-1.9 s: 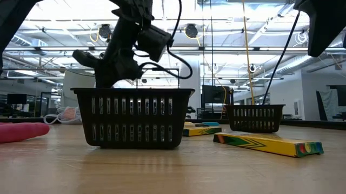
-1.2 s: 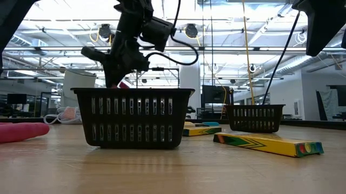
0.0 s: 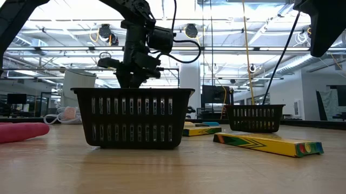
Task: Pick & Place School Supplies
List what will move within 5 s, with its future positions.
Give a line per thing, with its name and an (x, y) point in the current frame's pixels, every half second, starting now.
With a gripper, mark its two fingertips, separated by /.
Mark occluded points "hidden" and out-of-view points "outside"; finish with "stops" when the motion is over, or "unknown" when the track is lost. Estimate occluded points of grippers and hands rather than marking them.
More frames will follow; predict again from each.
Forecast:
yellow and green crayon box: (269, 144) (269, 144) (269, 144) (269, 144) (269, 144) (269, 144) (274, 144) (280, 145) (284, 145) stops
robot's left gripper: (128, 100)/(122, 99) (135, 98)/(127, 99) (146, 39)/(142, 42) (103, 49)/(93, 50) (94, 76)/(85, 79) (110, 64)/(107, 66) (114, 65)/(111, 67) (110, 60)/(105, 62) (132, 33)/(125, 30) (173, 58)/(162, 54) (224, 76)/(210, 77)
robot's right gripper: outside/(314, 57) outside/(314, 57) (324, 43)/(290, 50) (245, 42)/(219, 52) (245, 83)/(221, 86) (254, 122)/(234, 118) (271, 74)/(251, 107) (247, 100)/(249, 132) (250, 78)/(244, 95) (290, 86)/(274, 81) (301, 55)/(287, 53)

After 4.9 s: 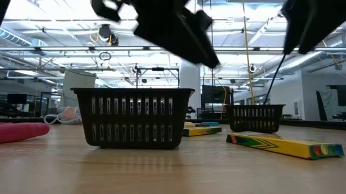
black slotted basket: (133, 117) (133, 117) (133, 117) (124, 117) stops
yellow and green crayon box: (284, 145) (284, 145) (284, 145) (284, 145) (284, 145) (284, 145) (278, 130) (281, 142) (282, 143) (277, 133) (259, 108)
robot's left gripper: (217, 64)/(205, 63) (253, 90)/(242, 96) (259, 95)/(245, 102) (196, 66)/(180, 71) (139, 57)/(122, 61) (122, 51)/(108, 54) (114, 57)/(100, 61) (114, 58)/(101, 62) stops
robot's right gripper: (297, 56)/(283, 55) (307, 57)/(293, 53) (311, 35)/(302, 34) (321, 56)/(303, 65) (317, 76)/(287, 99) (323, 136)/(290, 146) (276, 131)/(260, 147) (273, 152)/(258, 155) (281, 169)/(272, 166) (267, 146)/(263, 146) (239, 105)/(237, 106)

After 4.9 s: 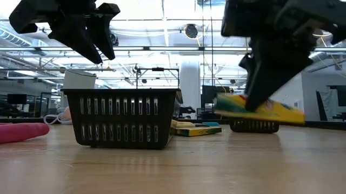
yellow and green crayon box: (259, 109) (259, 103) (259, 97) (259, 98) (259, 104) (259, 109) stops
robot's left gripper: (114, 59)/(102, 64) (113, 59)/(102, 65) (130, 41)/(125, 45) (137, 37)/(133, 40) (137, 36)/(133, 39) (134, 29)/(130, 32) (129, 31)/(125, 34) (124, 21)/(120, 22) (122, 19)/(118, 21) stops
robot's right gripper: (243, 110)/(241, 111) (227, 86)/(226, 86) (244, 89)/(243, 88) (256, 109)/(255, 108) (247, 108)/(240, 104) (231, 81)/(223, 80) (234, 118)/(218, 113) (217, 118)/(203, 114) (220, 139)/(203, 133) (214, 135)/(199, 128) (206, 124)/(192, 117)

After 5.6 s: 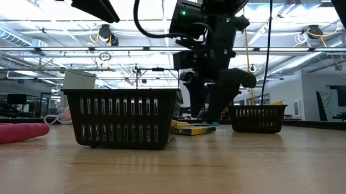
yellow and green crayon box: (194, 130) (192, 129) (190, 128) (197, 126) (201, 110) (213, 99) (239, 104) (256, 109) (256, 115) hidden hidden
robot's left gripper: (120, 21)/(116, 22) (120, 21)/(116, 22) (120, 21)/(116, 22) (120, 21)/(116, 22) (119, 22)/(115, 23) (119, 22)/(115, 24) (119, 22)/(115, 24) (119, 22)/(115, 24) (119, 22)/(115, 24) (117, 24)/(112, 26) (109, 50)/(103, 51)
robot's right gripper: (207, 124)/(193, 119) (210, 138)/(195, 132) (203, 136)/(197, 133) (208, 134)/(206, 133) (203, 110)/(203, 109) (215, 94)/(214, 93) (247, 92)/(246, 91) (262, 108)/(261, 107) (261, 110)/(255, 106) (263, 86)/(254, 86) outside/(344, 66)

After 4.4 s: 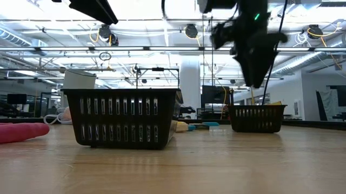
blue eraser: hidden hidden hidden hidden hidden hidden hidden hidden (345, 148) (249, 137) (249, 137)
robot's left gripper: (118, 23)/(114, 25) (108, 49)/(103, 50) (111, 48)/(104, 47) (110, 41)/(102, 38) (107, 39)/(98, 36) (106, 37)/(97, 35) (107, 37)/(98, 35) (108, 37)/(101, 35) (110, 36)/(105, 35) stops
robot's right gripper: (259, 89)/(251, 87) outside/(324, 69) outside outside outside outside outside outside (345, 164)/(340, 161) (246, 99)/(246, 99) (253, 105)/(252, 105)

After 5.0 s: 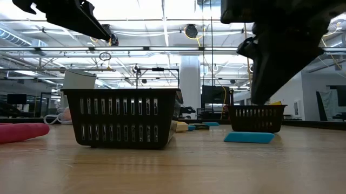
blue eraser: (249, 137) (249, 137) (249, 137) (249, 138) (248, 138) (257, 124) (242, 147) stops
robot's right gripper: (253, 105)/(252, 105) (250, 107)/(235, 111) (267, 143)/(250, 143) (257, 167)/(246, 160) (256, 173)/(253, 171) (235, 125)/(233, 125) (202, 88)/(202, 88) (246, 82)/(246, 82) (302, 103)/(276, 116) (261, 96)/(235, 123) (247, 163)/(228, 159)

